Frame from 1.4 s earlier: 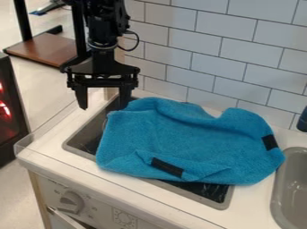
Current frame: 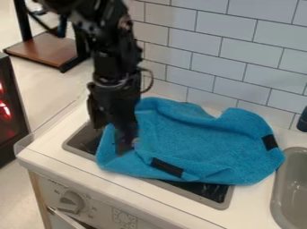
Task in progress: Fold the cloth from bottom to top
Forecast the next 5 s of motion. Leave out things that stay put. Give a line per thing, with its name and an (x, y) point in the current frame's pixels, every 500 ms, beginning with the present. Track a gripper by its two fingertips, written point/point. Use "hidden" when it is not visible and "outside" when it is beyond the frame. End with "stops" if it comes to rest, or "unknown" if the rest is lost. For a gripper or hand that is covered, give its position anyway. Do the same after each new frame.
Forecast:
blue cloth: (188, 142) (188, 142) (188, 142) (188, 142) (189, 141) (189, 140) (189, 139) (191, 136) stops
black robot gripper: (98, 128)/(121, 154) (117, 140)/(134, 166) (136, 152)/(146, 178) (152, 162)/(157, 187) (154, 162)/(158, 180) (156, 163)/(159, 174) (158, 164)/(160, 168) (182, 132)/(185, 136) (198, 113)/(201, 116) (197, 116)/(200, 120) (194, 123)/(198, 128)

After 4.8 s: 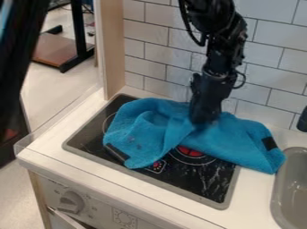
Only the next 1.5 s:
black robot gripper: (194, 121)/(198, 125) (192, 124)/(197, 131) (187, 115)/(196, 128) (181, 106)/(195, 126)

